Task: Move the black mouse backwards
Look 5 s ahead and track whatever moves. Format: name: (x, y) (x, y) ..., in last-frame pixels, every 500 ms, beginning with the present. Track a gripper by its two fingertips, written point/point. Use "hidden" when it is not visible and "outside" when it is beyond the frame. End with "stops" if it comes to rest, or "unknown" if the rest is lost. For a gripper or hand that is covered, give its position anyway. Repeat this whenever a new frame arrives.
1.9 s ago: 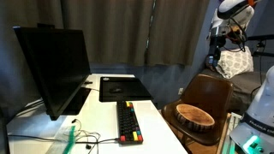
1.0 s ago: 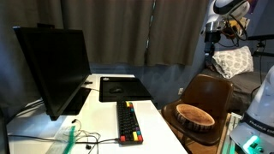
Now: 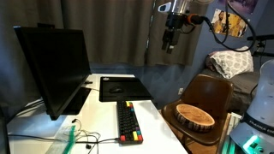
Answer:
gripper: (163, 50)/(168, 53) (145, 53)/(150, 58) (145, 51)/(150, 56) (137, 53)/(142, 58) (121, 62)/(124, 65) (116, 70)/(116, 71) (114, 76)/(114, 76) (113, 76)/(113, 76) (113, 84)/(113, 84) (112, 85)/(112, 85) (111, 86)/(111, 86)

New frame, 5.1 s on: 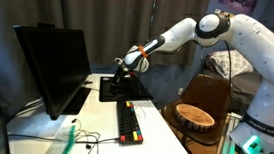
gripper: (111, 87)/(111, 87) (110, 87)/(110, 87) (111, 88)/(111, 88) (112, 88)/(112, 88) (113, 88)/(113, 88) (114, 87)/(114, 87) (116, 88)/(116, 88) (116, 84)/(116, 84) (117, 82)/(117, 82) (118, 85)/(118, 85) (117, 87)/(117, 87)

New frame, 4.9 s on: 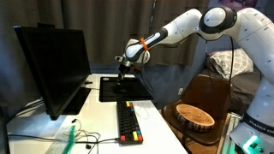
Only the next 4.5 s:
gripper: (118, 86)/(118, 86) (115, 87)/(115, 87) (114, 88)/(114, 88) (114, 88)/(114, 88) (115, 88)/(115, 89) (117, 88)/(117, 88) (118, 88)/(118, 88) (119, 88)/(119, 88) (119, 87)/(119, 87) (119, 81)/(119, 81)

